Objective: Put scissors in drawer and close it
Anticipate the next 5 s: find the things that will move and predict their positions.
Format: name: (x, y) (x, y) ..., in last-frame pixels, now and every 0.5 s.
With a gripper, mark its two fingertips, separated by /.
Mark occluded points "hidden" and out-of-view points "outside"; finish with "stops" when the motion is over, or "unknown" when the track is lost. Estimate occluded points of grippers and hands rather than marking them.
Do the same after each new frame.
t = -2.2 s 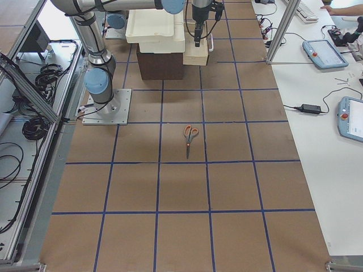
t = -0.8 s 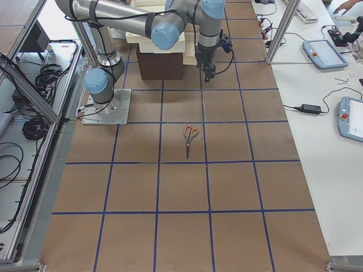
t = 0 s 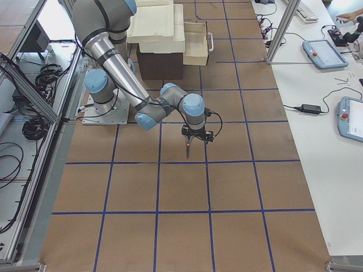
orange-handled scissors: (190, 138) (190, 138) (190, 138) (190, 138) (190, 136) (198, 108) (206, 79) (214, 51) (208, 38) (202, 26) (201, 29)
robot's right gripper: (190, 139)/(206, 143) (184, 139)/(198, 141) (183, 139)/(197, 141) (184, 140)/(197, 142) (187, 141)/(193, 142) (193, 134)/(198, 134) (207, 92)/(213, 92) (210, 48)/(215, 48) (202, 29)/(208, 29) (198, 29)/(203, 28) (196, 35)/(200, 34)

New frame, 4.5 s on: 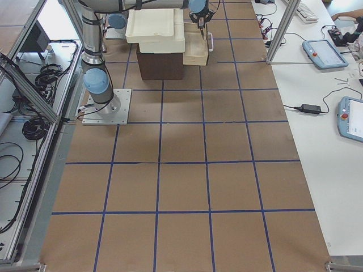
orange-handled scissors: (202, 26) (201, 29) (200, 32) (199, 34) (198, 37) (198, 39) (198, 41) stops
robot's right gripper: (198, 28)/(203, 28) (196, 34)/(200, 34) (196, 36)/(201, 36) (196, 36)/(201, 36) (195, 38)/(200, 38) (194, 40)/(199, 40) (194, 42)/(199, 42) (194, 42)/(199, 42) (194, 42)/(198, 43) (193, 42)/(198, 43) (191, 41)/(201, 42)

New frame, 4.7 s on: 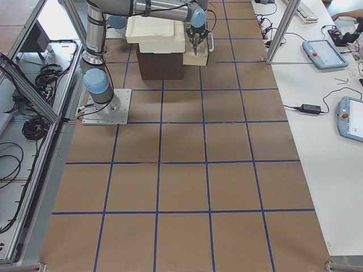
robot's left gripper: outside outside outside outside outside outside outside outside (217, 9)/(218, 13) (215, 18)/(217, 22) (214, 21)/(215, 25)
robot's right gripper: (193, 42)/(199, 43) (191, 38)/(203, 39) (192, 23)/(206, 24) (197, 23)/(211, 28) (202, 29)/(207, 39) (198, 34)/(197, 46) (196, 35)/(195, 46) stops

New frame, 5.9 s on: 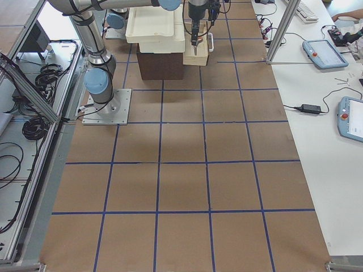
orange-handled scissors: (196, 42) (196, 42) (194, 42) (192, 41) (190, 41) (187, 41) (185, 41) hidden hidden hidden hidden
wooden drawer with white handle: (196, 44) (196, 44) (195, 43) (193, 43) (190, 43) (188, 42) (185, 42) (182, 42) (178, 42) (175, 42) (174, 42)
robot's left gripper: (210, 21)/(212, 26) (207, 22)/(209, 26) (203, 20)/(206, 25) (201, 20)/(203, 24) (198, 19)/(201, 24) (196, 20)/(199, 24) (193, 20)/(195, 25) (188, 19)/(192, 25) (185, 18)/(188, 24) (182, 18)/(185, 24) (181, 18)/(184, 25)
robot's right gripper: (195, 33)/(194, 44) (195, 33)/(194, 45) (195, 33)/(194, 45) (195, 33)/(194, 44) (195, 33)/(195, 45) (195, 33)/(195, 45) (195, 33)/(195, 45) (196, 32)/(196, 44) (202, 32)/(203, 44) (203, 33)/(204, 45) (203, 35)/(203, 47)

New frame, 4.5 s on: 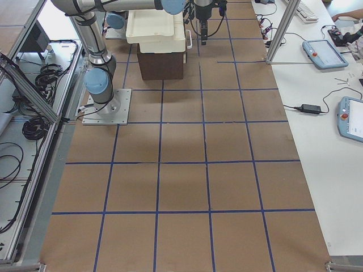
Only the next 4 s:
robot's left gripper: (182, 18)/(185, 24) (181, 18)/(184, 24) (187, 19)/(191, 25) (199, 11)/(202, 17) outside outside outside stops

